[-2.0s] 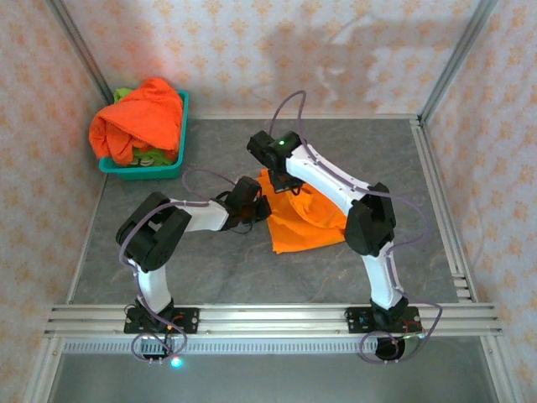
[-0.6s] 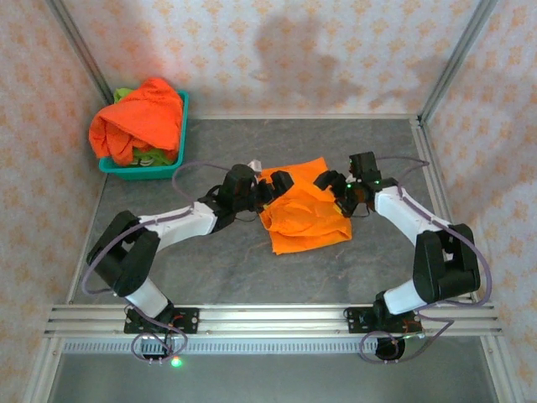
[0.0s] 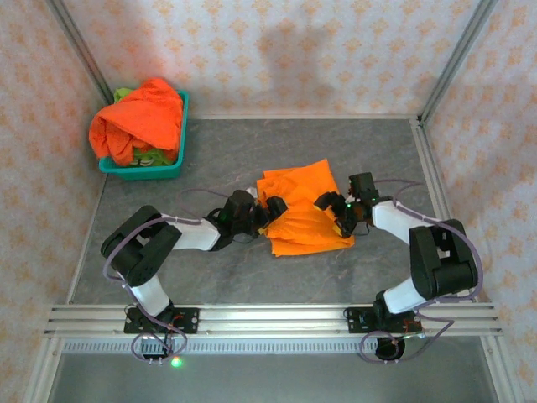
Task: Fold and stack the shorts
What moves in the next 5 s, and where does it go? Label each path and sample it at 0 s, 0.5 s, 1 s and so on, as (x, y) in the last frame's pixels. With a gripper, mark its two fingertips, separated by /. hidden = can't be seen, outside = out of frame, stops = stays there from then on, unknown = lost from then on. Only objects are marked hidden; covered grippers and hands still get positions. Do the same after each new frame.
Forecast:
light orange shorts: (303, 210) (303, 211) (302, 210) (300, 210) (305, 211) (301, 212) (301, 212) (306, 212) (319, 211) (361, 208) (395, 207)
robot's left gripper: (270, 222)/(286, 207) (278, 184)/(296, 171) (278, 191)/(296, 177) (273, 185)/(291, 171) (278, 210)/(298, 200) (273, 222)/(295, 214) (255, 200)/(279, 197) (242, 204)/(268, 203) (237, 206)/(263, 203) (229, 203)/(255, 200) (228, 206)/(254, 203)
robot's right gripper: (317, 208)/(333, 227) (321, 197)/(338, 217) (320, 216)/(338, 236) (319, 215)/(336, 235) (316, 161)/(334, 181) (310, 166)/(329, 182) (328, 190)/(345, 194) (330, 202)/(338, 203) (347, 204)/(347, 204) (397, 191)/(397, 191) (432, 188)/(433, 187)

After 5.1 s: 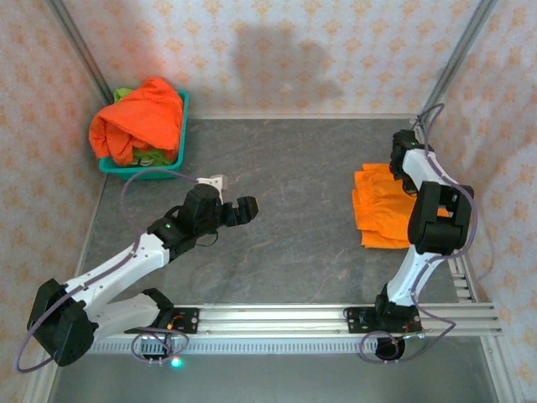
red-orange drawstring shorts: (140, 121) (140, 121) (140, 121) (140, 121) (140, 121) (131, 116) (108, 103) (152, 108) (218, 173) (239, 191) (255, 192)
robot's left gripper: (228, 207)/(254, 203) (224, 204)/(251, 200) (161, 173)/(191, 157) (118, 151)/(141, 127) (129, 141)/(141, 125) (131, 118)/(131, 118) (90, 53)/(90, 53) (140, 28)/(140, 28) (225, 132)/(225, 132) (251, 133)/(251, 133) (255, 192)/(266, 186)
robot's right gripper: (437, 189)/(438, 188) (430, 179)/(455, 179) (402, 147)/(429, 166) (374, 158)/(395, 178) (366, 165)/(386, 184) (366, 169)/(386, 186) (368, 169)/(388, 186) (367, 169)/(386, 185) (363, 169)/(381, 185) (362, 169)/(381, 184) (354, 179)/(372, 193)

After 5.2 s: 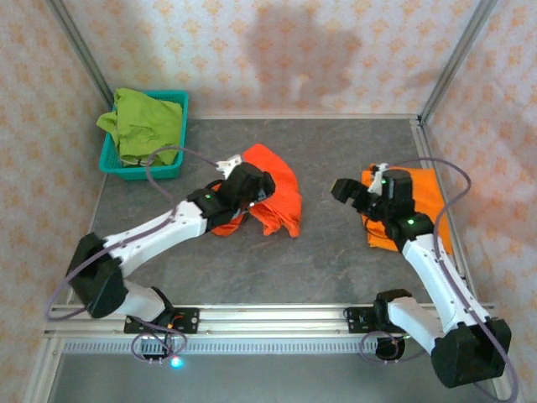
red-orange drawstring shorts: (261, 192) (259, 192) (259, 192) (258, 192) (258, 191) (253, 190) (243, 192) (239, 183) (248, 178) (264, 181) (271, 186)
robot's left gripper: (246, 189)/(266, 180) (189, 195)/(212, 176) (191, 206)/(211, 187) (186, 210)/(199, 189) (196, 211)/(203, 193) (202, 191)/(202, 191) (175, 124)/(175, 124) (149, 87)/(149, 87) (159, 94)/(159, 94) (208, 103)/(208, 103) (207, 80)/(234, 67)
robot's right gripper: (336, 186)/(356, 197) (294, 231)/(319, 228) (290, 232)/(307, 229) (305, 225)/(307, 224) (308, 222)/(309, 222) (310, 222)/(311, 222) (321, 181)/(321, 181) (330, 149)/(331, 148) (339, 152)/(339, 152) (354, 152)/(354, 152) (361, 129)/(389, 140)

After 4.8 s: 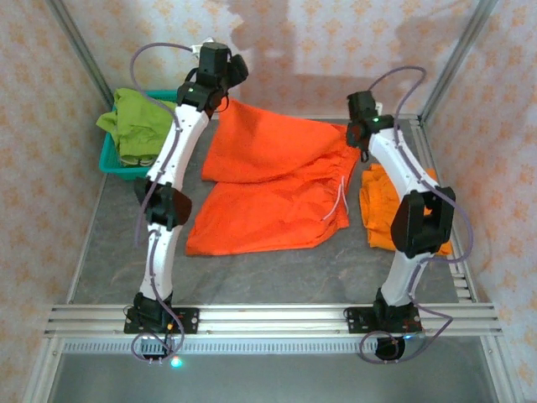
red-orange drawstring shorts: (273, 183) (270, 188) (270, 188) (270, 188) (270, 188) (271, 188) (272, 182) (272, 174) (269, 166) (262, 157) (267, 179)
robot's left gripper: (214, 76)/(235, 64) (171, 132)/(200, 114) (172, 243)/(185, 224) (180, 256)/(188, 241) (188, 255)/(195, 242) (194, 246)/(196, 243) (196, 242)/(197, 240) (195, 236)/(195, 236) (172, 152)/(172, 152) (165, 134)/(165, 134) (160, 208)/(160, 208)
robot's right gripper: (359, 138)/(373, 140) (345, 141)/(371, 156) (344, 199)/(361, 215) (345, 206)/(358, 222) (345, 206)/(358, 221) (344, 209)/(356, 223) (341, 217)/(350, 228) (344, 222)/(344, 222) (351, 158)/(351, 158) (353, 146)/(353, 146) (339, 222)/(339, 222)

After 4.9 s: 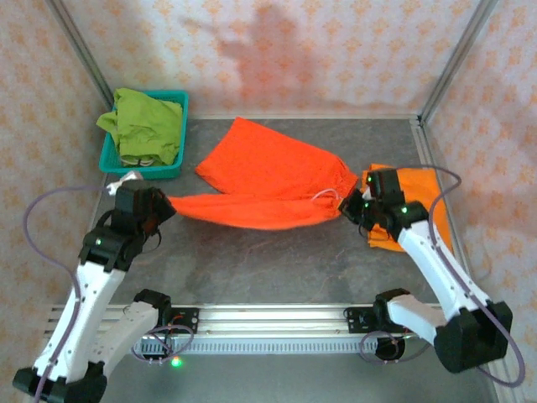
red-orange drawstring shorts: (267, 178) (267, 181) (259, 170) (265, 170) (269, 169) (273, 167) (275, 170) (276, 170) (274, 178) (268, 201) (268, 201)
robot's left gripper: (162, 199)/(162, 199) (163, 184)/(163, 184) (177, 127)/(177, 127) (195, 110)/(195, 110) (212, 111)/(212, 111) (216, 107)/(227, 100) (210, 109)/(235, 92) (229, 177)/(251, 163) (220, 194)/(242, 180) (193, 215)/(214, 198) (207, 203)/(228, 187)
robot's right gripper: (342, 208)/(342, 208) (341, 221)/(342, 221) (348, 194)/(348, 194) (351, 188)/(351, 188) (350, 184)/(350, 184) (356, 167)/(363, 180) (341, 138)/(351, 162) (318, 179)/(332, 200) (316, 190)/(334, 208) (313, 207)/(333, 222) (285, 167)/(304, 182)

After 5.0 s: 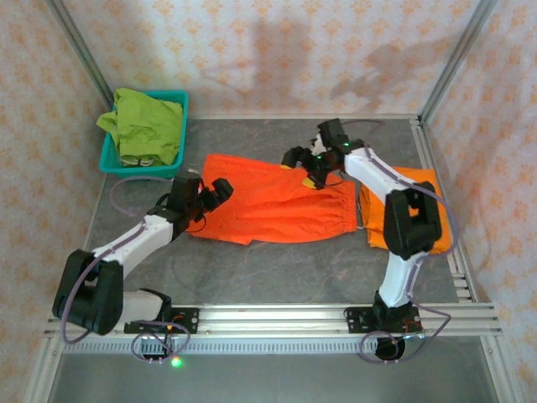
robot's left gripper: (207, 204)/(228, 188) (204, 221)/(224, 206) (194, 226)/(215, 209) (202, 196)/(222, 182) (200, 219)/(220, 204) (187, 222)/(206, 205) (185, 199)/(204, 184) (203, 211)/(223, 198) stops
robot's right gripper: (284, 167)/(303, 181) (267, 167)/(286, 181) (264, 163)/(283, 179) (286, 153)/(306, 169) (315, 167)/(332, 186) (314, 164)/(331, 183) (334, 165)/(357, 180) (337, 199)/(353, 206) (335, 202)/(343, 206) (339, 201)/(340, 201) (346, 184)/(346, 184)

